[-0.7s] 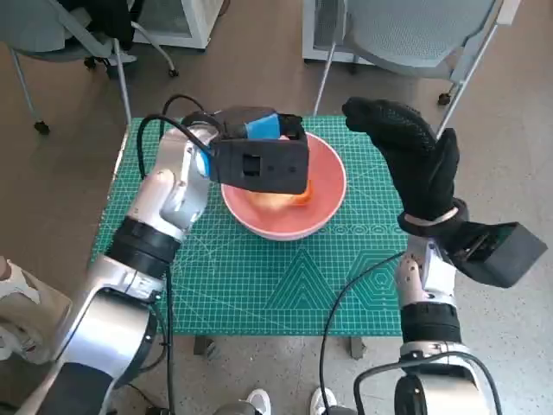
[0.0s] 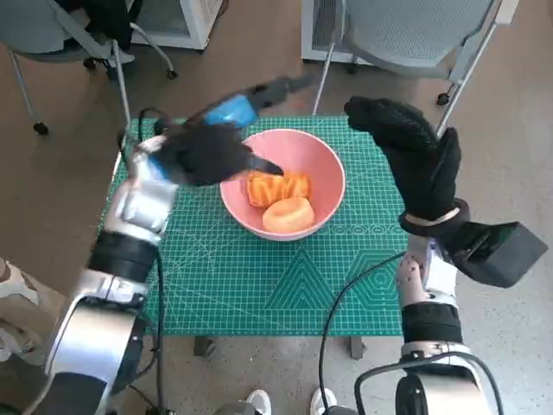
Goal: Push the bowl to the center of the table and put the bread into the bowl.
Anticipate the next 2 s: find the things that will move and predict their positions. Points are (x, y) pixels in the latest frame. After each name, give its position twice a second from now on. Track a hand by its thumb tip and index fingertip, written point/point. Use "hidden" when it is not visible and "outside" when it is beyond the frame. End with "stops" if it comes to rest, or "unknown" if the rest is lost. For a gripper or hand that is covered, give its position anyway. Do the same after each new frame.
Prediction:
left robot hand: (283, 171)/(313, 80) (258, 154)/(251, 56) (230, 143)/(212, 56) (226, 145)/(214, 57) (232, 150)/(221, 62)
right robot hand: (452, 128)/(347, 105) (454, 119)/(345, 94) (448, 103)/(338, 80) (447, 92)/(339, 71) (448, 90)/(343, 68)

